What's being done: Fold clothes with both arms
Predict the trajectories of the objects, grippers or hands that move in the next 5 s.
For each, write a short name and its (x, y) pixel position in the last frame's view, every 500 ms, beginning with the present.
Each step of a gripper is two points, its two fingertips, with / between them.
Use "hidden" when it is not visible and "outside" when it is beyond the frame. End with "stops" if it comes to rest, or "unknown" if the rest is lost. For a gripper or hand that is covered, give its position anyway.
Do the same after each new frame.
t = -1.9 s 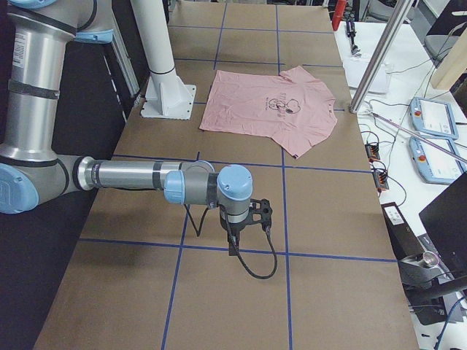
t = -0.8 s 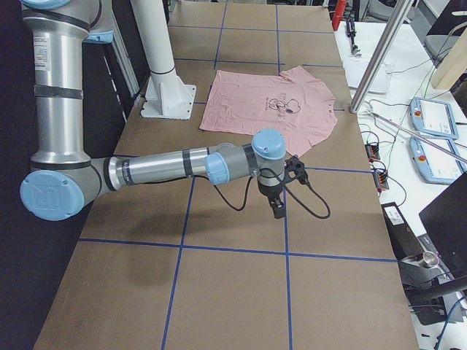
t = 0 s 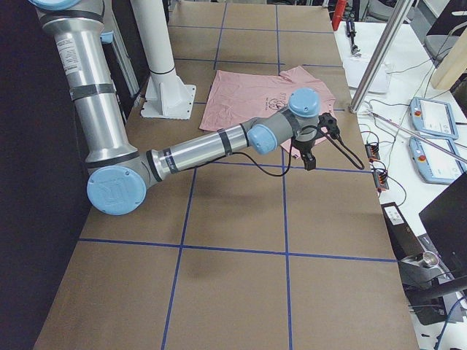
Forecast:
robot's left gripper: outside (288, 2)/(281, 6) (287, 5)/(281, 10) stops
robot's right gripper: (298, 147)/(307, 168) (292, 125)/(296, 142) (293, 132)/(293, 142) (302, 144)/(302, 153) (300, 149)/(301, 158) (300, 149)/(300, 158) (300, 150)/(300, 159) (299, 152)/(299, 161) (299, 156)/(299, 157) (299, 143)/(299, 144) (297, 118)/(297, 119)

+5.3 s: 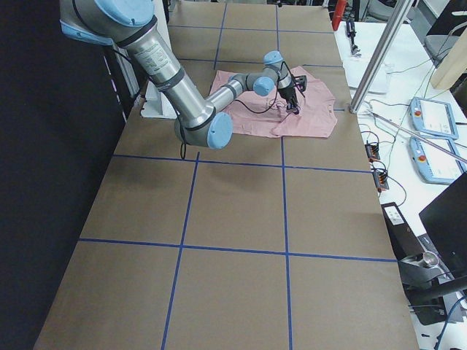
robot's left gripper: (286, 6)/(280, 10) (286, 6)/(280, 10) (286, 12)/(281, 16) (290, 34)/(288, 39) (296, 54)/(297, 59) (297, 62)/(298, 67) (298, 66)/(298, 71) (298, 67)/(298, 71) stops
robot's right gripper: (297, 114)/(297, 114) (298, 112)/(298, 113) (303, 101)/(303, 110) (310, 108)/(315, 121) (309, 116)/(316, 131) (309, 119)/(315, 134) stops

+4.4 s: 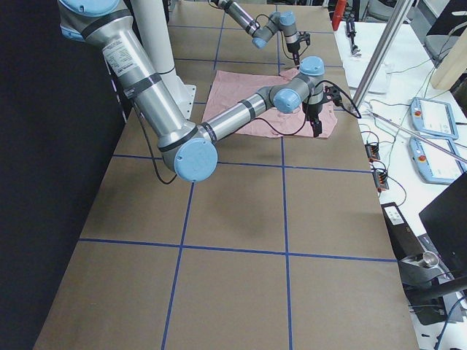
robot's left gripper: (297, 70)/(298, 71) (299, 70)/(299, 70) (302, 73)/(302, 73) (297, 84)/(297, 84) (293, 79)/(294, 85) (276, 66)/(275, 72) (245, 65)/(244, 71) (225, 66)/(225, 72) (221, 69)/(221, 74) (218, 71)/(217, 75) (218, 72)/(217, 76)
robot's right gripper: (309, 121)/(316, 136) (309, 121)/(316, 136) (309, 121)/(316, 136) (309, 121)/(315, 136) (302, 114)/(308, 129) (262, 95)/(262, 110) (217, 97)/(214, 111) (209, 103)/(206, 117) stops

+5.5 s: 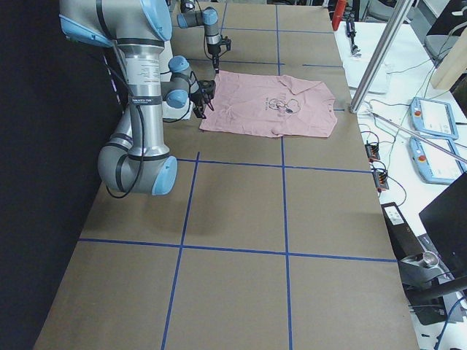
pink printed T-shirt: (269, 105) (269, 105) (269, 105) (269, 105) (269, 105) (269, 105) (266, 103) (263, 100) (259, 97) (263, 98) (269, 100)
robot's left gripper: (217, 74)/(217, 75) (217, 74)/(217, 74) (217, 75)/(217, 75) (217, 75)/(217, 75) (217, 75)/(217, 75) (217, 75)/(217, 75) (217, 75)/(217, 75) (216, 73)/(216, 73) (209, 45)/(209, 45) (223, 33)/(222, 33) (257, 38)/(257, 38)
robot's right gripper: (208, 104)/(205, 118) (207, 109)/(203, 122) (207, 119)/(202, 128) (204, 122)/(198, 131) (200, 124)/(195, 132) (200, 126)/(196, 133) (202, 126)/(201, 127) (205, 123)/(205, 123) (202, 95)/(202, 95) (210, 84)/(210, 84) (251, 92)/(251, 92)

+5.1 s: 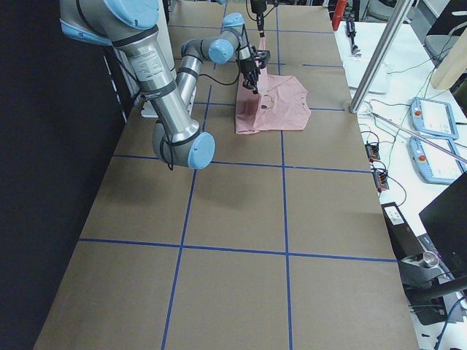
pink printed T-shirt: (269, 101) (272, 101) (274, 101) (275, 102) (275, 102) (275, 102) (275, 102) (275, 102) (275, 102) (275, 102) (281, 95)
robot's left gripper: (260, 39)/(260, 39) (280, 47)/(280, 48) (290, 60)/(290, 60) (290, 69)/(290, 69) (288, 65)/(288, 69) (269, 57)/(267, 63) (249, 68)/(249, 71) (247, 73)/(247, 75) (247, 74)/(247, 76) (249, 73)/(249, 73) (270, 61)/(270, 61)
robot's right gripper: (254, 93)/(254, 93) (281, 100)/(281, 101) (297, 114)/(297, 114) (300, 121)/(299, 121) (301, 116)/(300, 122) (298, 109)/(297, 122) stops

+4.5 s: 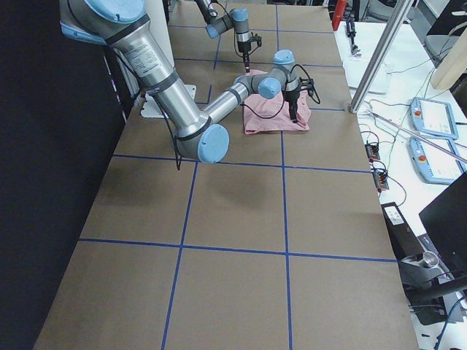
pink printed T-shirt: (275, 102) (281, 94) (288, 87) (293, 83) (294, 82) (294, 82) (294, 82) (294, 82) (293, 84) (291, 87) (288, 91)
robot's left gripper: (250, 73)/(250, 73) (270, 61)/(270, 61) (301, 56)/(301, 56) (313, 55)/(313, 56) (310, 44)/(308, 51) stops
robot's right gripper: (296, 110)/(295, 123) (295, 111)/(295, 124) (295, 112)/(295, 125) (295, 111)/(295, 124) (297, 99)/(294, 111) (294, 93)/(292, 101) (291, 99)/(290, 105) (290, 102)/(288, 108) (288, 105)/(288, 107) (288, 104)/(288, 104) (280, 105)/(280, 105)

